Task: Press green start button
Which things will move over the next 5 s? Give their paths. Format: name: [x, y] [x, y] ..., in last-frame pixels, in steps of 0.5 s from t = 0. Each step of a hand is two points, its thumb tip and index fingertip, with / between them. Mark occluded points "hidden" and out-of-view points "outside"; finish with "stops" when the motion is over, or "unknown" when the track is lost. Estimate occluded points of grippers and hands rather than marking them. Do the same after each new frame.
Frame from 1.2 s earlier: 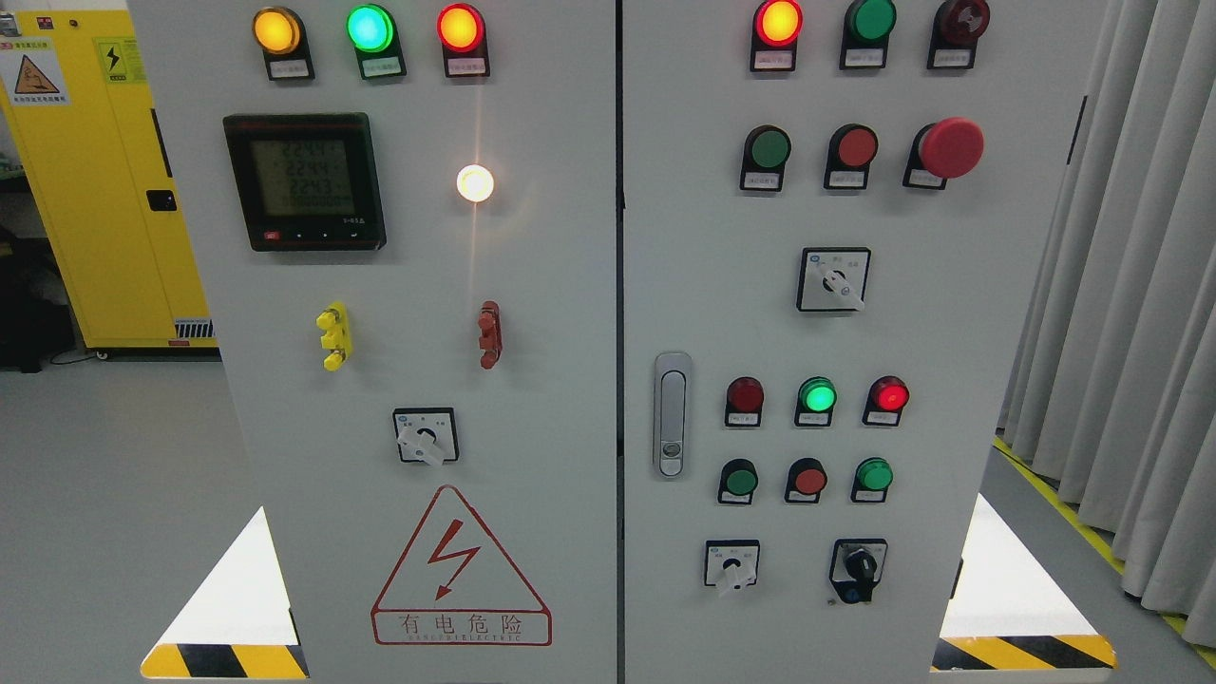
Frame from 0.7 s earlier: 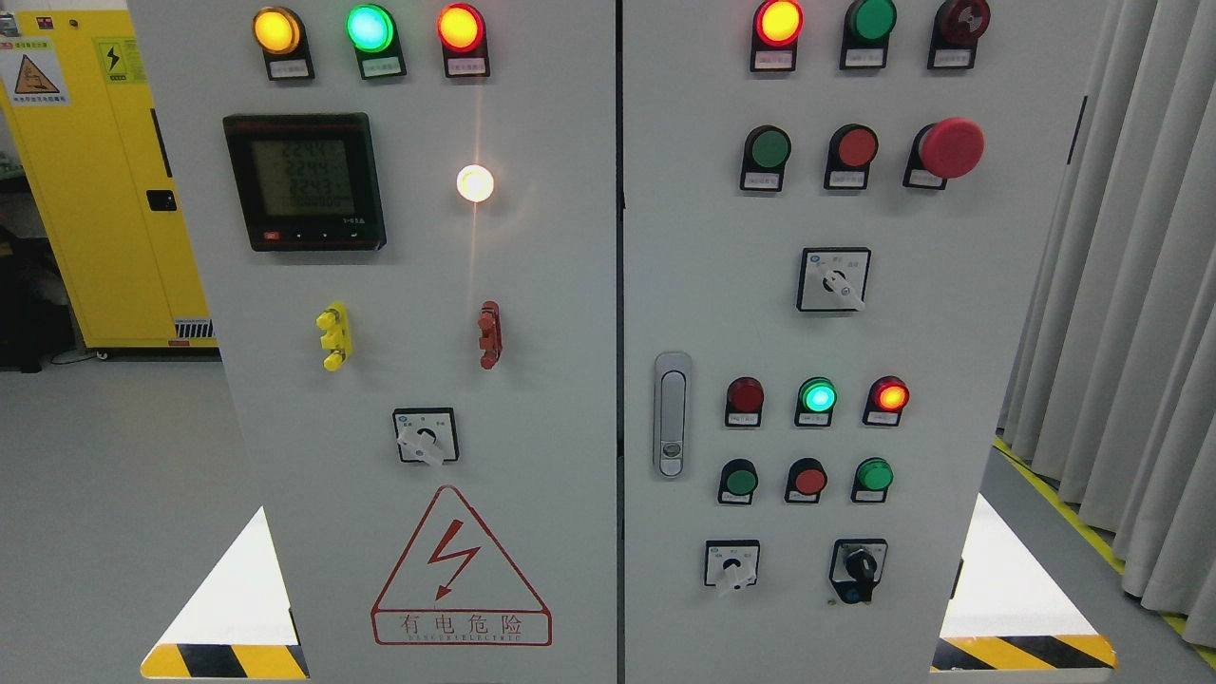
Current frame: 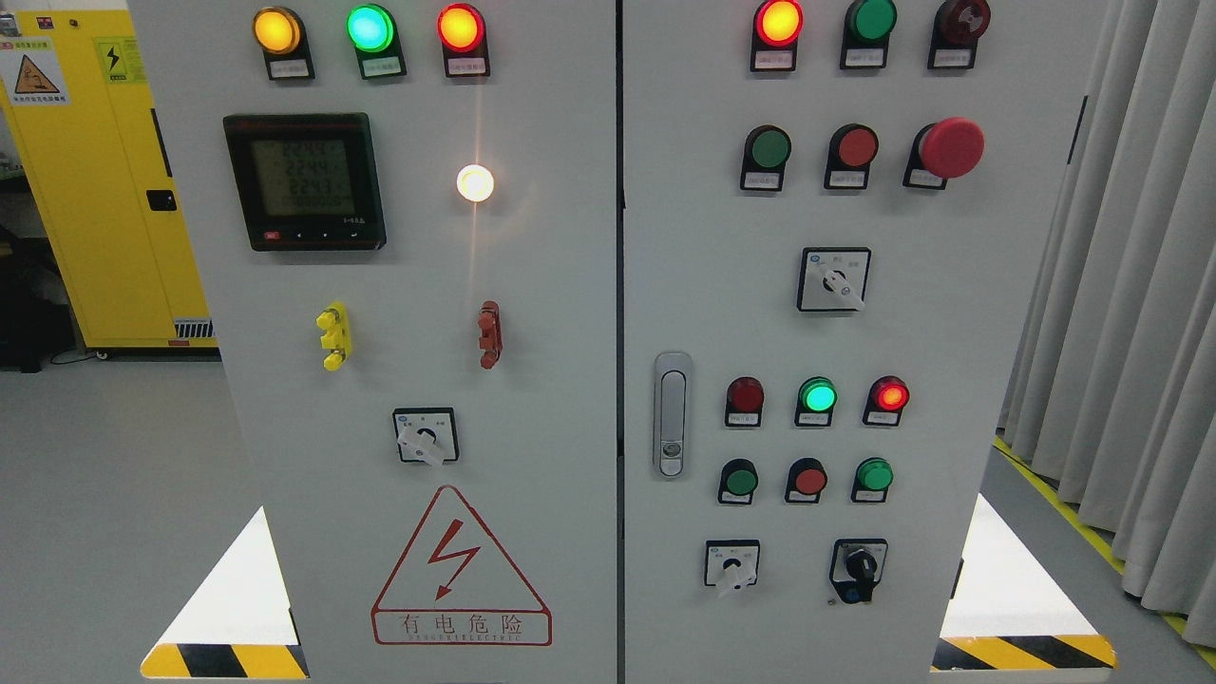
robot hand: outside outside outside outside outside [769, 682]/[754, 661] [767, 670]/[751, 609] [764, 653]/[747, 543] [764, 613]/[751, 498] [762, 597]/[751, 486] [761, 595]/[749, 484]

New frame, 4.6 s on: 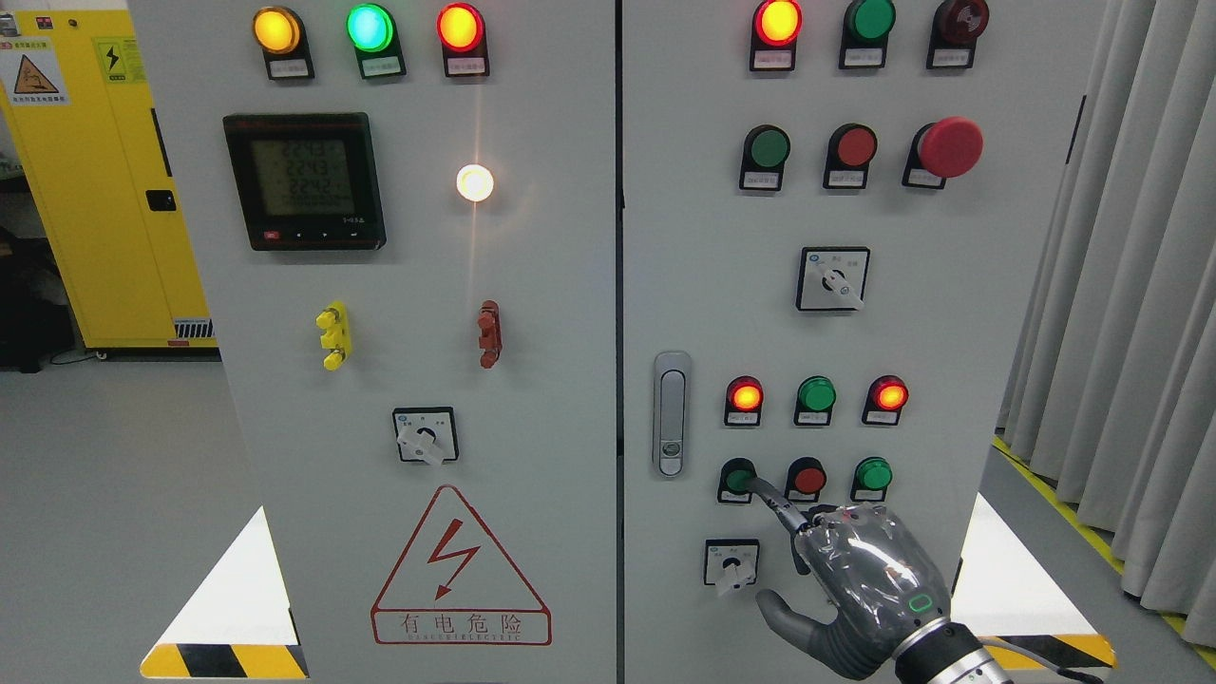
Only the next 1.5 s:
robot hand: [762, 595]/[751, 484] [760, 595]/[749, 484] [746, 619]/[744, 497] [752, 662]/[747, 539]

